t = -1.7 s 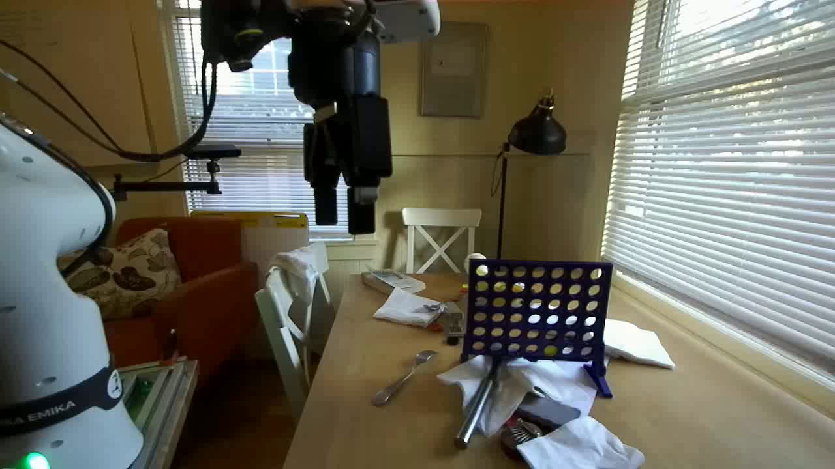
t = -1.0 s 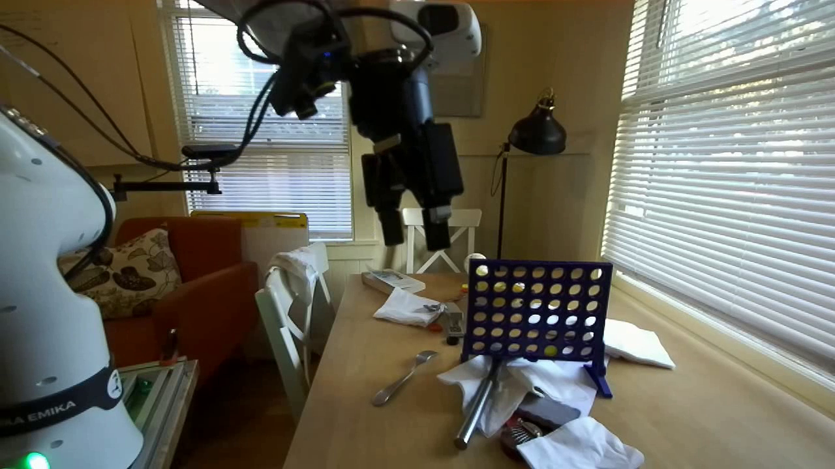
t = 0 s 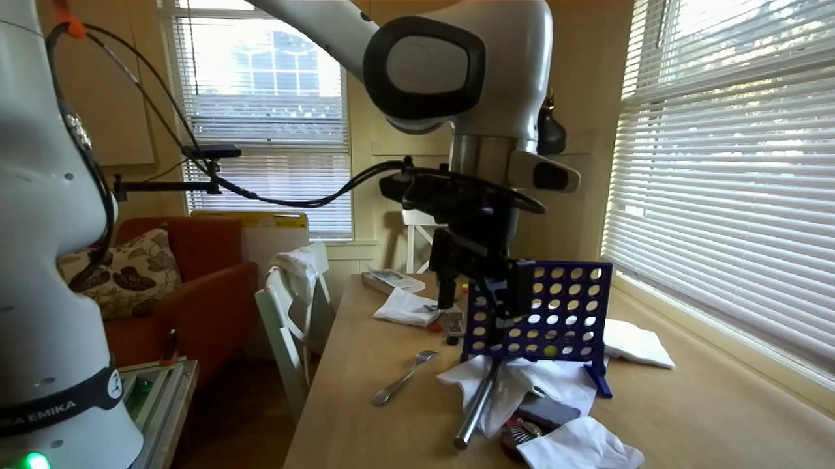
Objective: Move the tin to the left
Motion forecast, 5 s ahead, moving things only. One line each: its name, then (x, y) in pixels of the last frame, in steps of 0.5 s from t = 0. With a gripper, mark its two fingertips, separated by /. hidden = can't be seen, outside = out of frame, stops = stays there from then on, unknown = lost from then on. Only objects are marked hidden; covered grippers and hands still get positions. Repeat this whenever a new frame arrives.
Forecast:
gripper: (493, 344)/(448, 311) (488, 354)/(443, 319) (491, 399)/(452, 361) (505, 414)/(474, 379) (509, 419)/(475, 384) (534, 440)/(489, 405) (545, 437)/(494, 405) (543, 442)/(490, 410) (540, 453)/(487, 419) (538, 466)/(485, 430) outside/(496, 436)

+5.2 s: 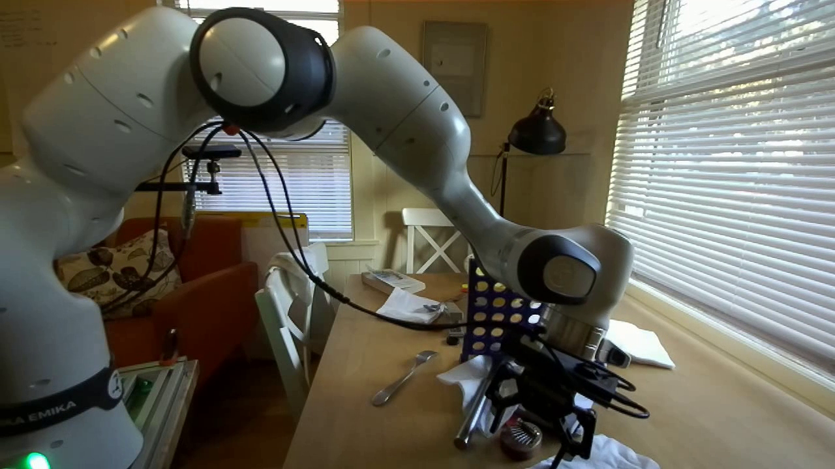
round dark red tin: (521, 438) (521, 438) (521, 438) (521, 438) (521, 438) (521, 438) (521, 438) (523, 440) (511, 427) (487, 396) (492, 354)
gripper: outside/(496, 435) (539, 441)/(494, 406) (528, 440)/(492, 405) (541, 452)/(497, 414) (545, 455)/(500, 417) (548, 463)/(501, 425) (550, 458)/(505, 425) (540, 456)/(510, 434) (530, 440)/(501, 417) (493, 409)/(469, 386) (502, 373)/(476, 357)

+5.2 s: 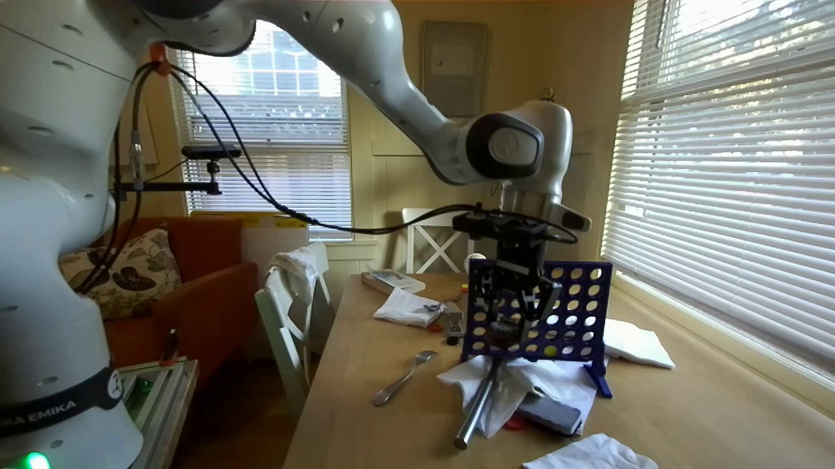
round dark red tin: (504, 334) (537, 268) (535, 236) (515, 257) (511, 273) (503, 273) (467, 280) (461, 289) (464, 300) stops
gripper: (521, 342)/(493, 330) (559, 266)/(529, 267) (551, 230)/(525, 239) (530, 257)/(504, 262) (530, 276)/(504, 279) (521, 275)/(497, 279) (479, 284)/(460, 285) (460, 289)/(441, 286) (473, 308)/(454, 306) (468, 303)/(450, 301) (464, 300)/(445, 297)

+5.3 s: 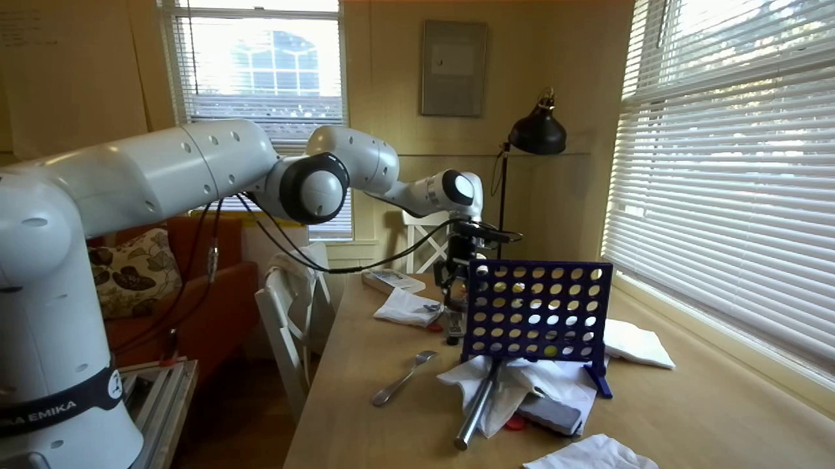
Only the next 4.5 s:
round dark red tin: (458, 301) (459, 299) (461, 297) (461, 298) (459, 296) (456, 301) (452, 302) (446, 305) (441, 307) (438, 307)
gripper: (468, 308)/(449, 305) (472, 309)/(451, 307) (474, 304)/(454, 303) (474, 304)/(453, 303) (470, 300)/(451, 300) (468, 304)/(449, 303) (465, 304)/(446, 304) (467, 303)/(439, 302) (466, 299)/(435, 299) (466, 283)/(437, 286)

